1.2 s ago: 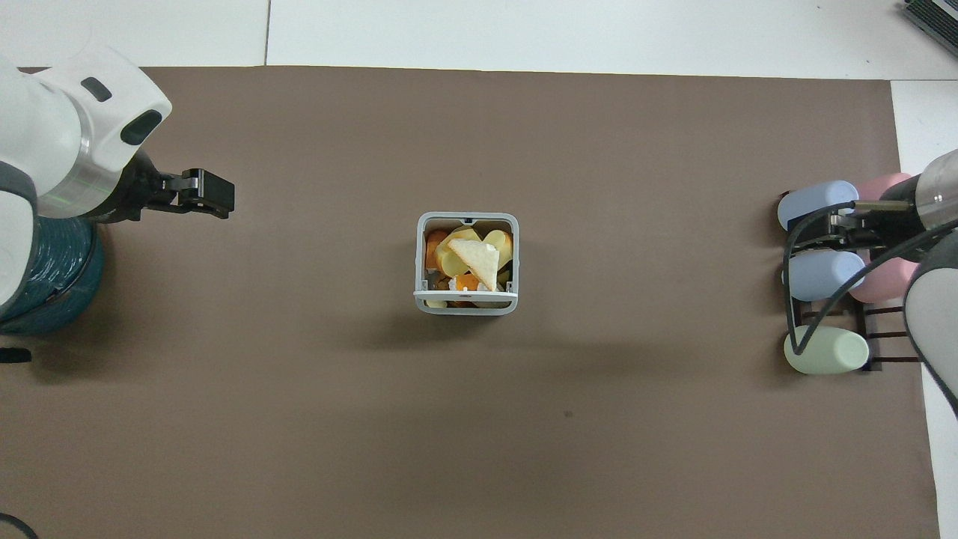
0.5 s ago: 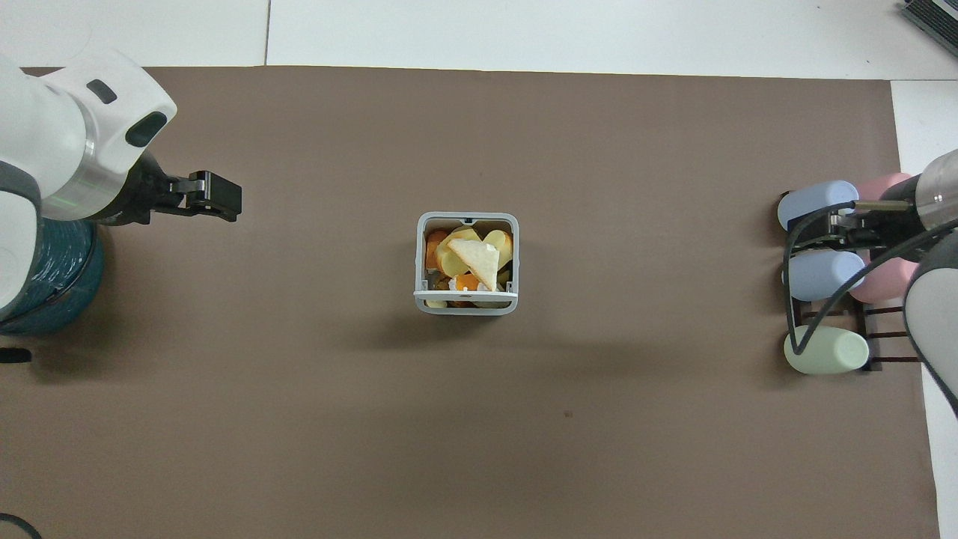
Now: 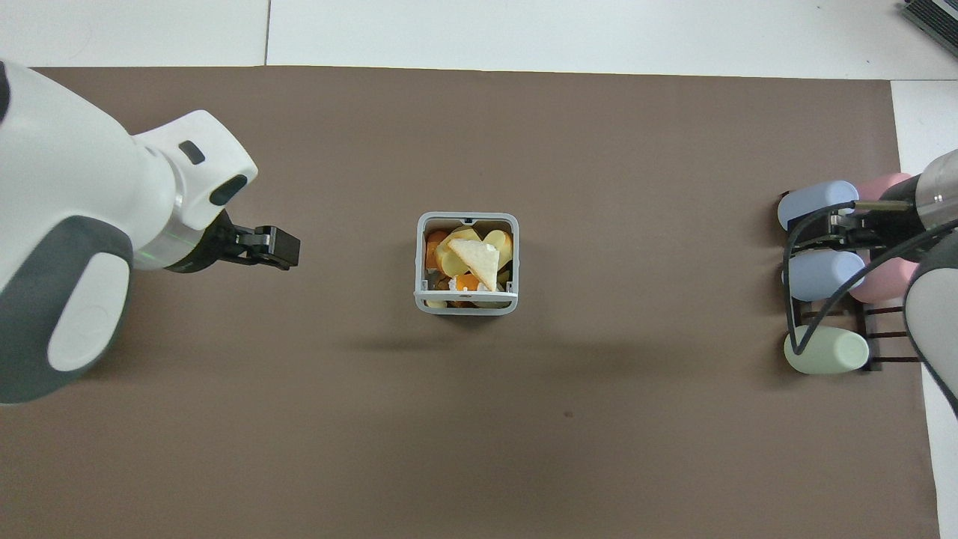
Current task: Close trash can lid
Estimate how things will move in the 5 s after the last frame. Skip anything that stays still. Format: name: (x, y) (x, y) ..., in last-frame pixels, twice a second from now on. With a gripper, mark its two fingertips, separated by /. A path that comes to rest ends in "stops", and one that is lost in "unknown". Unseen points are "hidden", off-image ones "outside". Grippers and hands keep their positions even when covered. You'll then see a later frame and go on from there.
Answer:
white trash can lid: (467, 298) (467, 298) (467, 298) (467, 292) (467, 275) (467, 267) stops
robot's left gripper: (283, 258)/(206, 254) (402, 335)/(331, 335) (453, 333)/(426, 334) (466, 297)/(465, 297) (469, 269)/(468, 269) (477, 247)/(477, 247) (481, 234)/(480, 234) (467, 227)/(465, 227) (361, 199)/(344, 202) (205, 198)/(159, 201) (176, 204)/(96, 205)

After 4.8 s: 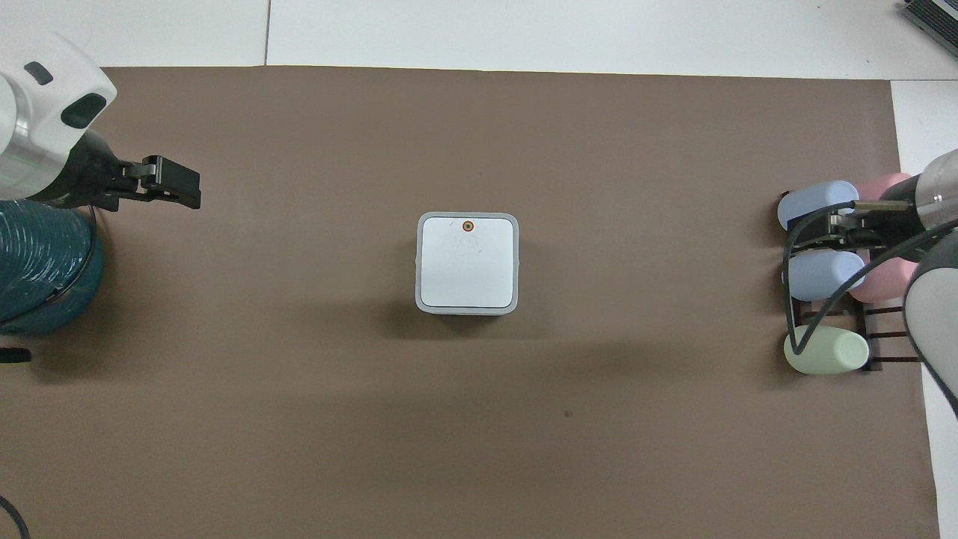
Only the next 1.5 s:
robot's left gripper: (192, 197)/(116, 200) (146, 204)/(65, 205) (152, 205)/(71, 204) (160, 205)/(80, 204)

